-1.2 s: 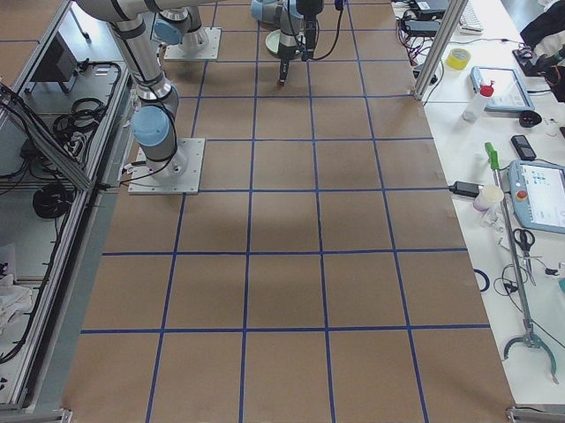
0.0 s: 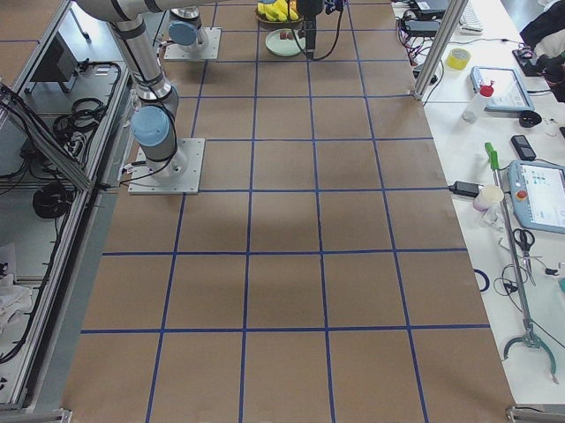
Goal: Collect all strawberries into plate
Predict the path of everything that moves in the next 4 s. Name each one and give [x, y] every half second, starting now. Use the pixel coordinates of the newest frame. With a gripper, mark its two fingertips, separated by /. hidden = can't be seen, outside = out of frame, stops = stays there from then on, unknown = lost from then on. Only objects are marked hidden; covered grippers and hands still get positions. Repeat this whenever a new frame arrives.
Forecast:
red strawberry: [294, 27] [294, 36] [294, 40] stops
robot's left gripper: [300, 34]/[300, 37] [295, 31]/[295, 35] [295, 26]/[294, 34] [301, 9]/[303, 21] outside/[309, 5] outside/[311, 1] outside outside outside

